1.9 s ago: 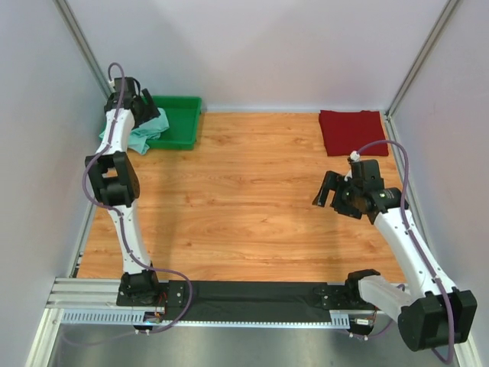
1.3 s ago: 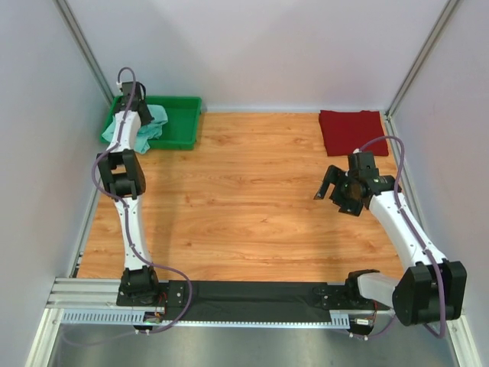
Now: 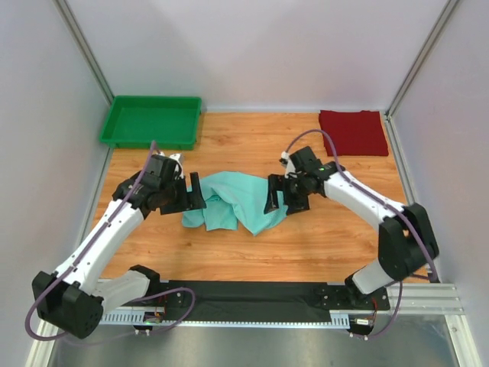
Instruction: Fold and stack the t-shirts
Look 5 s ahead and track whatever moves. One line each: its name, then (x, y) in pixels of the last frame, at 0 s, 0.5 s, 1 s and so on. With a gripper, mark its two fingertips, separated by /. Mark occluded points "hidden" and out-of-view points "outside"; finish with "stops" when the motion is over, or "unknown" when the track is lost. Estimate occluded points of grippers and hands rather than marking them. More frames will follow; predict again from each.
turquoise t-shirt: (236, 200) (237, 200) (236, 202) (232, 220) (256, 229) (256, 229) (256, 229) (256, 228) (256, 225) (257, 219) (257, 215)
robot's left gripper: (183, 210)/(205, 206) (185, 213)/(194, 211) (180, 200)/(180, 200) (152, 197)/(152, 197) (159, 191)/(184, 187) (198, 212)/(211, 210) (215, 205)/(234, 208) (223, 212)/(227, 213) (223, 161)/(223, 161) (192, 178)/(213, 186) (201, 229)/(222, 230)
robot's right gripper: (264, 212)/(285, 214) (252, 227)/(267, 222) (280, 206)/(280, 206) (296, 197)/(296, 197) (306, 184)/(322, 187) (305, 212)/(316, 213) (282, 186)/(298, 184) (289, 187)/(291, 187) (318, 171)/(320, 171) (323, 180)/(340, 182) (300, 217)/(314, 219)

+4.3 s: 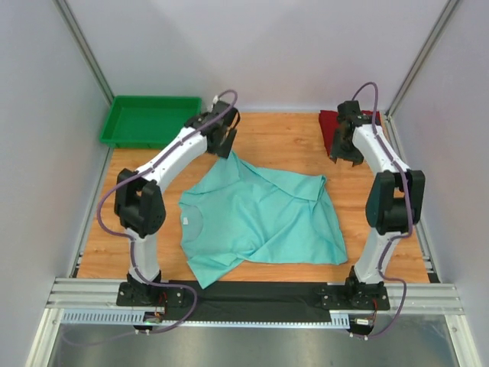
turquoise t-shirt: (257, 219) (257, 219) (257, 206) (258, 197) (258, 194) (258, 197) (256, 204) (255, 205) (249, 212) (248, 215) (248, 218)
robot's left gripper: (195, 146)/(218, 153) (197, 212)/(214, 214) (203, 232)/(223, 230) (196, 195)/(218, 194) (200, 224)/(220, 217) (219, 227)/(219, 227) (209, 258)/(228, 253) (202, 226)/(216, 220) (200, 225)/(211, 219) (197, 230)/(207, 223) (182, 237)/(193, 230)
robot's right gripper: (337, 162)/(352, 165) (307, 206)/(322, 208) (294, 225)/(308, 228) (295, 193)/(309, 196) (314, 231)/(332, 239) (322, 244)/(328, 248) (324, 231)/(335, 238) (316, 210)/(329, 216) (303, 207)/(306, 208) (324, 237)/(325, 237) (339, 219)/(346, 224)

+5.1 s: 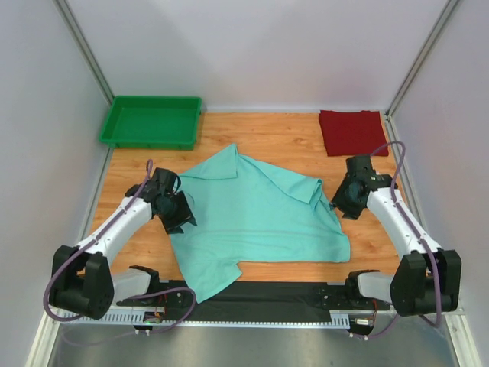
robot's left gripper: (184, 231)/(196, 224) (216, 193)/(223, 189) (223, 207)/(230, 204) (220, 208)/(227, 205) (217, 211)/(224, 208) (216, 212)/(223, 210) (213, 216)/(222, 214) (209, 208)/(220, 205) (211, 219)/(218, 217) (210, 224)/(217, 222) (206, 231)/(213, 229)
robot's right gripper: (332, 209)/(342, 216) (299, 200)/(306, 204) (297, 192)/(305, 197) (304, 192)/(304, 192) (299, 185)/(306, 188) (301, 193)/(301, 193) (300, 146)/(305, 150) (297, 168)/(308, 172) (295, 196)/(299, 198) (296, 192)/(302, 194) (301, 187)/(302, 187)

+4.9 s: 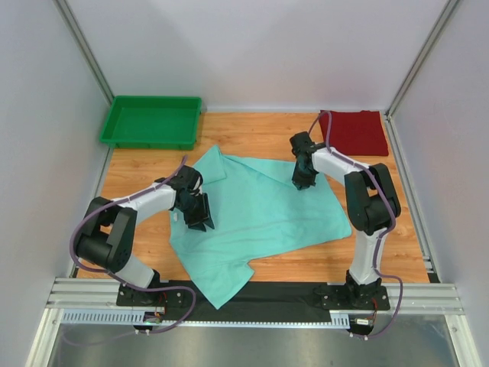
turquoise t-shirt: (251, 216) (251, 217) (248, 217) (248, 217) (253, 219) (270, 225) (268, 223) (268, 223) (260, 214) (256, 206) (254, 199)
robot's left gripper: (206, 229)/(214, 227) (205, 237)/(212, 234) (195, 223)/(211, 220) (202, 186)/(219, 187) (213, 180)/(213, 180) (206, 155)/(206, 155) (183, 125)/(203, 130) (201, 209)/(219, 206) (187, 200)/(204, 195) (182, 179)/(201, 176) (199, 207)/(216, 203)
robot's right gripper: (300, 188)/(301, 188) (297, 145)/(297, 145) (301, 144)/(310, 145) (304, 197)/(312, 199) (311, 209)/(311, 210) (336, 228)/(337, 228) (343, 222)/(344, 223) (318, 196)/(326, 200) (291, 198)/(299, 199) (290, 182)/(299, 184) (294, 201)/(303, 203)

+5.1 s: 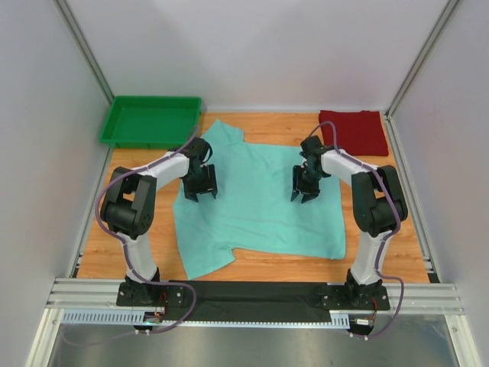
turquoise t-shirt: (254, 198) (251, 190) (251, 190) (251, 190) (251, 190) (251, 191) (251, 195) (249, 199) (250, 195) (252, 185) (252, 182)
robot's left gripper: (198, 200)/(215, 197) (182, 202)/(201, 197) (165, 234)/(177, 224) (172, 236)/(181, 228) (177, 232)/(177, 232) (177, 233)/(177, 233) (174, 237)/(174, 237) (171, 245)/(171, 245) (172, 225)/(172, 225) (179, 196)/(179, 196) (181, 194)/(181, 194)
robot's right gripper: (293, 200)/(302, 201) (294, 192)/(312, 195) (329, 223)/(336, 230) (336, 225)/(342, 233) (337, 238)/(343, 245) (334, 246)/(336, 249) (336, 250)/(336, 250) (340, 253)/(340, 253) (343, 236)/(343, 236) (340, 216)/(340, 216) (337, 202)/(337, 202)

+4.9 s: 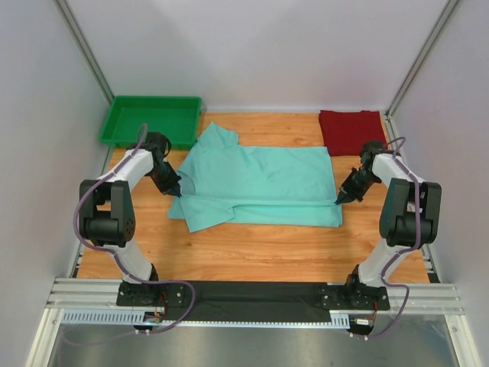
turquoise t-shirt: (252, 183) (252, 181) (252, 180) (252, 180) (252, 180) (255, 185) (257, 190) stops
robot's left gripper: (180, 195)/(180, 195) (181, 190)/(181, 190) (181, 189)/(184, 187) (180, 187)/(181, 187) (187, 203)/(187, 203) (174, 216)/(185, 210) (192, 245)/(201, 237) (201, 234)/(201, 234) (211, 188)/(211, 188) (206, 180)/(212, 177) (192, 196)/(205, 190)
robot's right gripper: (337, 203)/(337, 203) (336, 201)/(336, 201) (335, 198)/(337, 199) (318, 190)/(324, 193) (322, 212)/(322, 212) (325, 219)/(333, 222) (318, 213)/(327, 217) (318, 215)/(327, 219) (318, 215)/(326, 219) (317, 215)/(325, 219) (314, 194)/(326, 199)

